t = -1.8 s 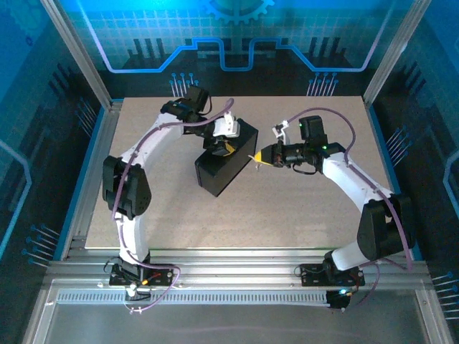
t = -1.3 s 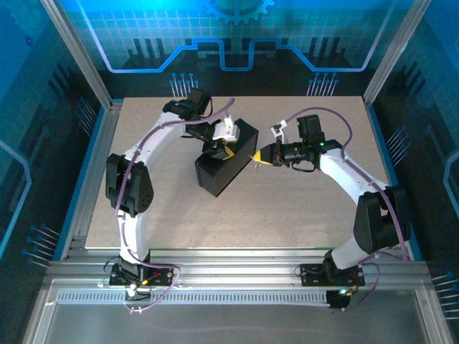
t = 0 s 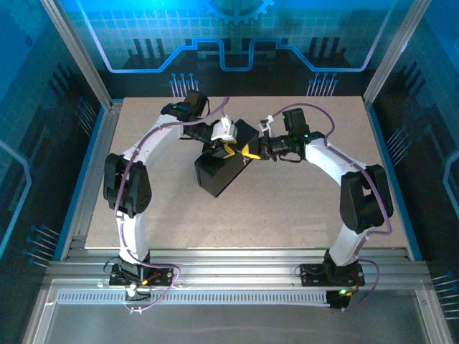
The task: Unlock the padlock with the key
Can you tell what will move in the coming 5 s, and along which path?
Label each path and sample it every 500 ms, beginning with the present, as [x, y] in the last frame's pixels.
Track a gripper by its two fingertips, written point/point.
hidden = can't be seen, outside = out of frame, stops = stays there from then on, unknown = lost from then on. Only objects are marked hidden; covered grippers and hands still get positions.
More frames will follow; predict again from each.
small silver keys on a ring: [242, 156] [241, 155] [238, 156] [236, 155] [235, 152] [237, 151] [236, 151] [235, 151] [235, 153] [227, 181] [228, 181]
robot's left gripper: [235, 144]/[233, 153] [233, 144]/[232, 153] [232, 143]/[231, 153] [232, 143]/[231, 152] [229, 141]/[229, 150] [230, 141]/[230, 150] [229, 141]/[229, 150] [228, 140]/[228, 148] stops
robot's right gripper: [244, 152]/[244, 152] [242, 151]/[242, 151] [239, 153]/[239, 153] [238, 151]/[238, 151] [235, 148]/[235, 148] [238, 145]/[238, 145] [235, 148]/[235, 148] [233, 145]/[233, 145] [233, 147]/[235, 150] [236, 148]/[240, 153] [246, 153]/[250, 157]

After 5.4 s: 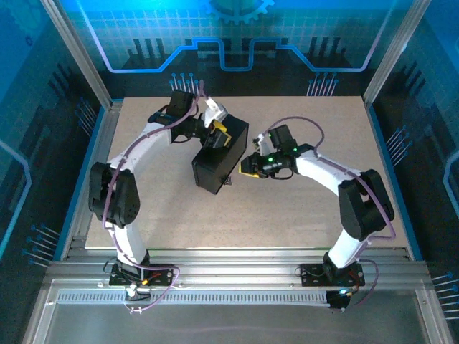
small silver keys on a ring: [228, 181] [228, 181] [228, 181] [226, 181] [229, 179] [243, 165] [254, 149] [254, 149] [251, 150] [249, 152] [248, 153]
robot's left gripper: [226, 131]/[230, 139] [208, 121]/[218, 123] [198, 122]/[209, 123] [197, 122]/[208, 123] [197, 124]/[207, 125] [217, 138]/[227, 142] [235, 152]/[243, 159] [244, 148]/[251, 155] [245, 155]/[250, 160] [246, 156]/[249, 159] [246, 158]/[246, 158]
robot's right gripper: [240, 171]/[245, 173] [234, 181]/[239, 180] [228, 185]/[234, 183] [226, 183]/[230, 181] [229, 182]/[229, 182] [246, 164]/[246, 164] [259, 142]/[259, 142] [257, 145]/[257, 145] [254, 145]/[254, 145] [252, 147]/[252, 147] [251, 150]/[251, 150]

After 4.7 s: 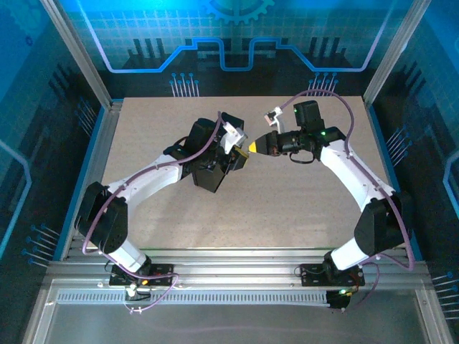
robot's left gripper: [247, 158]/[248, 160] [244, 158]/[244, 158] [244, 158]/[244, 159] [243, 157]/[245, 159] [242, 154]/[246, 160] [239, 153]/[242, 158] [239, 157]/[243, 162] [240, 159]/[244, 166] stops

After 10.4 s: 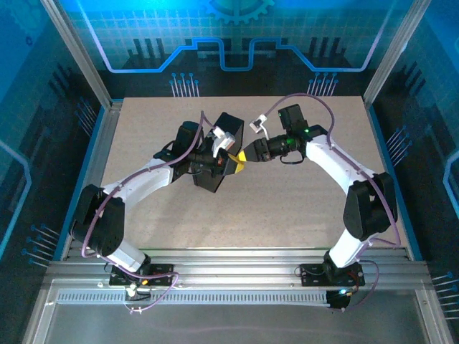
small silver keys on a ring: [239, 160] [239, 162] [249, 159] [254, 151] [257, 145] [259, 140] [257, 138] [256, 137] [257, 137] [256, 139] [259, 144]
robot's left gripper: [243, 166]/[243, 166] [241, 166]/[242, 167] [238, 158]/[241, 161] [245, 160]/[248, 161] [247, 154]/[253, 155] [254, 153]/[259, 152] [255, 149]/[261, 147] [255, 143]/[258, 141] [256, 143]/[256, 143] [255, 144]/[255, 144] [257, 150]/[257, 150]
robot's right gripper: [239, 158]/[242, 158] [240, 160]/[240, 160] [249, 155]/[249, 155] [255, 149]/[255, 150] [261, 141]/[261, 141] [264, 135]/[264, 135] [261, 134]/[261, 134] [259, 134]/[259, 134] [260, 134]/[260, 135] [261, 137]/[261, 142] [266, 137]/[271, 140]

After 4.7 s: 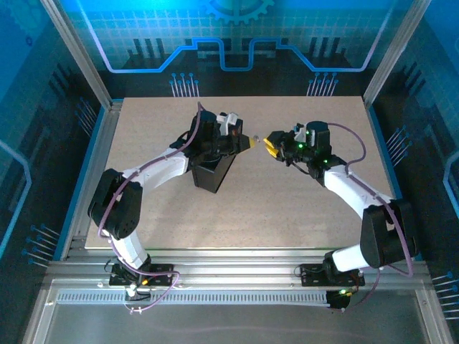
small silver keys on a ring: [256, 140] [262, 148] [260, 152] [260, 151] [259, 151] [257, 152] [255, 152] [255, 149] stops
robot's left gripper: [253, 145]/[253, 145] [258, 152]/[258, 152] [257, 156]/[257, 156] [256, 156]/[256, 156] [256, 155]/[256, 155] [251, 152]/[253, 151] [249, 150]/[251, 149] stops
robot's right gripper: [265, 139]/[267, 144] [262, 137]/[267, 137] [260, 147]/[263, 147] [263, 146]/[265, 146] [261, 148]/[261, 147] [259, 150]/[259, 150] [259, 148]/[259, 148] [259, 144]/[259, 144] [259, 142]/[259, 142] [258, 143]/[258, 143] [254, 145]/[254, 145]

